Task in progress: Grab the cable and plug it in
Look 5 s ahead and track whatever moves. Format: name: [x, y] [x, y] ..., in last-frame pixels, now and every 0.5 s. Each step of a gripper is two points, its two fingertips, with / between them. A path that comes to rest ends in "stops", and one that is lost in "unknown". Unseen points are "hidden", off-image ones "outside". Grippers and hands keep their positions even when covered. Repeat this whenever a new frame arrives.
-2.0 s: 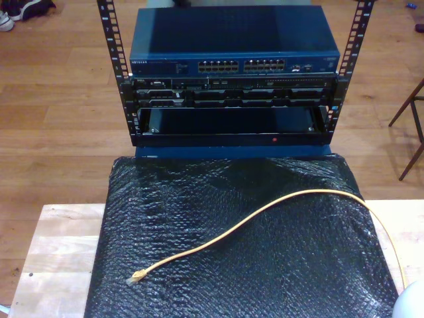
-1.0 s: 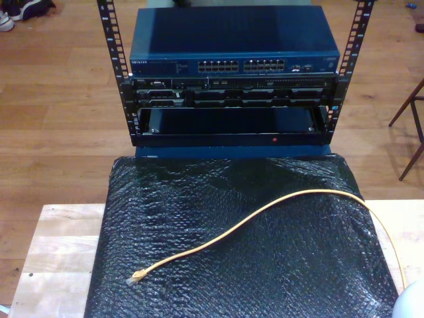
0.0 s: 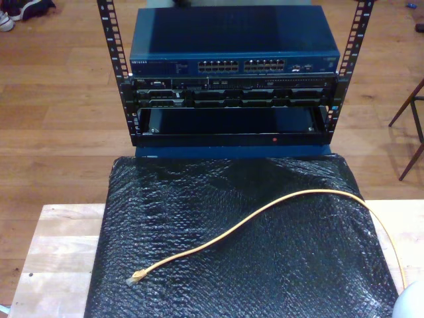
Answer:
robot's left gripper: outside outside outside outside outside outside outside outside outside [19, 314]/outside [32, 304]/outside
robot's right gripper: outside outside outside outside outside outside outside outside outside [373, 223]/[365, 178] [312, 221]/[301, 178]

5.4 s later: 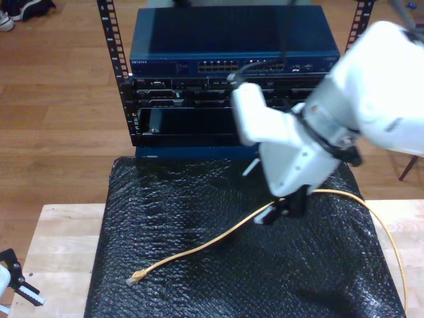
robot's left gripper: [35, 304]/outside [37, 305]/outside [36, 305]/outside [40, 309]/outside outside outside stops
robot's right gripper: [266, 220]/[254, 178] [208, 233]/[193, 191] [190, 245]/[174, 203] [171, 273]/[153, 234] [161, 285]/[144, 247] [158, 285]/[142, 252] [158, 286]/[144, 257] [154, 281]/[144, 259] [153, 272]/[144, 255] [153, 272]/[144, 256] [148, 277]/[141, 265]

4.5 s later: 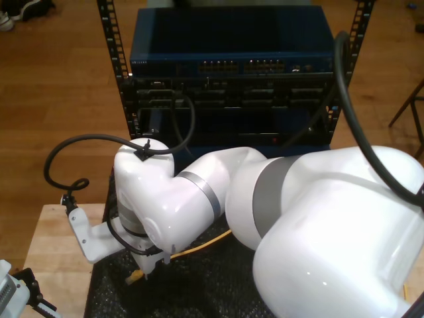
yellow ethernet cable: [275, 202] [275, 202] [275, 202] [275, 202] [275, 202] [283, 200] [311, 193] [344, 201] [353, 210] stops
robot's left gripper: outside outside outside outside outside outside [73, 292]/outside [140, 233]/[119, 277] [218, 207]/[206, 248] [249, 183]/[244, 221] [251, 159]/[249, 196]
robot's right gripper: [153, 272]/[144, 256] [148, 277]/[141, 265] [151, 275]/[144, 263] [156, 279]/[149, 266] [153, 276]/[149, 268] [155, 266]/[152, 261] [200, 226]/[198, 220] [260, 214]/[259, 208] [294, 212]/[293, 205] [297, 206]/[297, 199] [303, 192]/[303, 185]

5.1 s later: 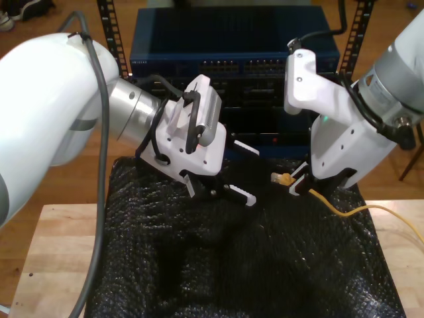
yellow ethernet cable: [353, 211] [348, 215] [343, 212] [341, 213] [341, 213] [341, 213] [342, 212] stops
robot's left gripper: [251, 160]/[249, 197] [251, 160]/[248, 198] [251, 161]/[247, 200] [251, 165]/[249, 195] [253, 163]/[252, 180] [253, 164]/[253, 179] [253, 170]/[253, 182] [255, 174]/[254, 185] [255, 178]/[255, 183] [254, 177]/[254, 181] [253, 166]/[253, 171]
robot's right gripper: [301, 189]/[301, 182] [292, 189]/[293, 183] [280, 181]/[281, 175] [276, 184]/[276, 179] [276, 185]/[276, 180] [276, 184]/[276, 178] [278, 183]/[279, 177] [278, 182]/[279, 177] [279, 184]/[279, 178] [278, 192]/[279, 175] [290, 183]/[287, 136]

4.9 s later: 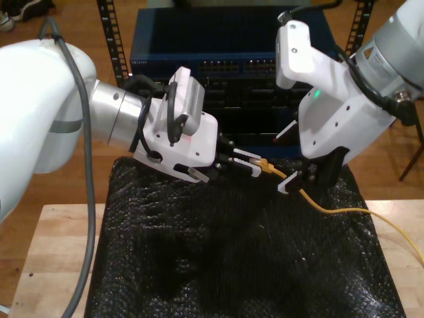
yellow ethernet cable: [343, 210] [348, 217] [348, 217] [348, 216] [350, 212] [349, 205] [348, 199] [347, 196] stops
robot's left gripper: [253, 165]/[253, 170] [259, 169]/[259, 173] [248, 159]/[247, 162] [250, 160]/[248, 162] [252, 150]/[250, 151] [249, 141]/[245, 142] [246, 134]/[241, 135] [244, 126]/[239, 127] stops
robot's right gripper: [289, 186]/[288, 142] [299, 177]/[290, 124] [313, 179]/[303, 117] [325, 167]/[319, 97] [298, 165]/[290, 91] [303, 156]/[298, 78] [307, 148]/[305, 70] [296, 159]/[291, 81] [286, 153]/[281, 77] [273, 152]/[268, 77] [268, 141]/[265, 85]

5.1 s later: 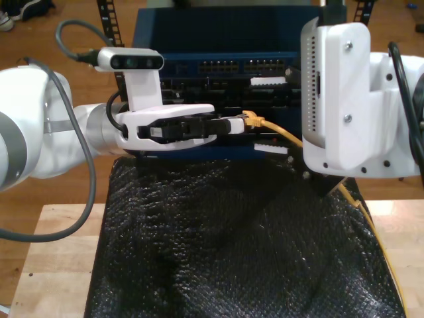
yellow ethernet cable: [347, 195] [349, 194] [352, 193] [354, 193] [357, 191] [359, 188] [358, 185] [358, 182] [372, 174] [371, 182] [368, 185]
robot's left gripper: [242, 127]/[237, 127] [242, 127]/[236, 127] [241, 127]/[236, 127] [241, 127]/[236, 127] [241, 127]/[236, 127] [243, 127]/[230, 127] [247, 124]/[208, 123] [215, 105]/[190, 105] [184, 130]/[177, 135] [148, 165]/[147, 186] [77, 219]/[56, 254]
robot's right gripper: [268, 142]/[265, 86] [265, 141]/[262, 89] [262, 134]/[260, 100] [260, 132]/[258, 104] [259, 129]/[258, 107] [258, 124]/[257, 113] [257, 123]/[257, 113] [257, 117]/[258, 107] [290, 101]/[292, 93] [302, 146]/[302, 139] [312, 170]/[312, 164]

